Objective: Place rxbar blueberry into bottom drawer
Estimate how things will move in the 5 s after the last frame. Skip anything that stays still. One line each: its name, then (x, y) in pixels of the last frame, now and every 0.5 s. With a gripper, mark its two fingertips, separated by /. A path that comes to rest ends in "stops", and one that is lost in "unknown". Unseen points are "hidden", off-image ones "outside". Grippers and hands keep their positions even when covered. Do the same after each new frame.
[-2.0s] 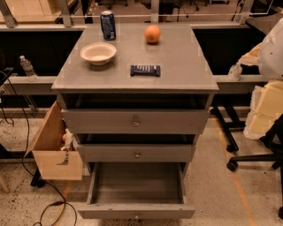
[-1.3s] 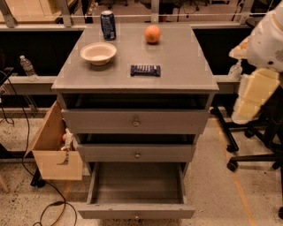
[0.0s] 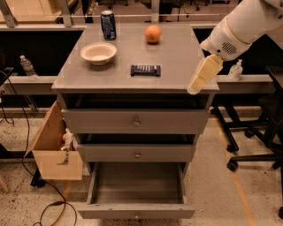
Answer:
blue rxbar snack bar: (145, 71) (145, 71) (145, 71) (145, 71) (145, 71) (145, 71) (145, 71) (146, 68) (144, 64) (142, 60) (141, 60)
robot gripper with yellow fingers: (191, 91)/(201, 45) (172, 78)/(184, 37) (154, 73)/(166, 36) (141, 73)/(155, 39) (138, 74)/(154, 43) (137, 75)/(150, 50) (137, 74)/(144, 59) (136, 69)/(139, 62) (134, 66)/(136, 57) (132, 62)/(134, 53) (130, 61)/(132, 52)

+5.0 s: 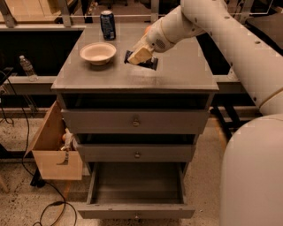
blue rxbar snack bar: (141, 60) (140, 67) (140, 73) (137, 88) (133, 114) (137, 126) (136, 135) (149, 159) (160, 174) stops
robot gripper with yellow fingers: (130, 61)/(132, 52) (129, 68)/(132, 58) (128, 75)/(130, 64) (124, 90)/(126, 80) (120, 117)/(122, 108) (124, 129)/(125, 120) (125, 138)/(126, 130) (128, 145)/(127, 142) (130, 156)/(128, 153) (131, 162)/(129, 159) (134, 166)/(132, 163)

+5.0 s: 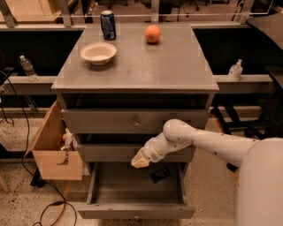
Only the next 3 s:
robot gripper with yellow fingers: (134, 166)/(132, 163) (134, 166)/(133, 163) (138, 165)/(136, 162) (143, 163)/(141, 160) (147, 158)/(145, 154) (149, 152)/(148, 149) (152, 148)/(150, 144)

